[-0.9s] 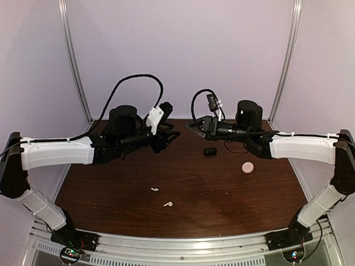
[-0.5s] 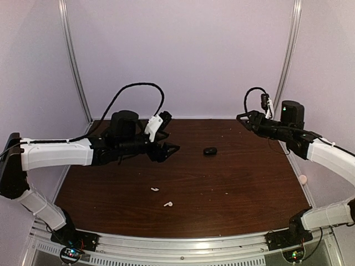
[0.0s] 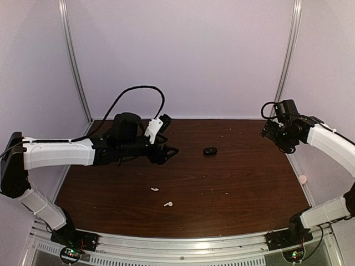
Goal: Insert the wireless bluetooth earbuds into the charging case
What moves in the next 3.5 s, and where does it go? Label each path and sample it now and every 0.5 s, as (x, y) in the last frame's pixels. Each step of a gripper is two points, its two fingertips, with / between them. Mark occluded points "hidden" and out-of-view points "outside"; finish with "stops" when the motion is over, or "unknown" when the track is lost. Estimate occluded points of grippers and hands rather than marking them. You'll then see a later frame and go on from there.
left gripper: (179, 150)/(168, 139) (183, 146)/(172, 135) (184, 147)/(173, 136) (184, 149)/(174, 139) (175, 142)/(167, 134) (163, 133)/(158, 127) (151, 124)/(148, 120) (142, 116)/(141, 114)
right gripper: (261, 135)/(263, 132) (287, 169)/(282, 162) (290, 173)/(285, 167) (291, 176)/(288, 170) (289, 169)/(286, 163) (284, 160)/(283, 155) (280, 152)/(281, 146) (277, 145)/(278, 140)

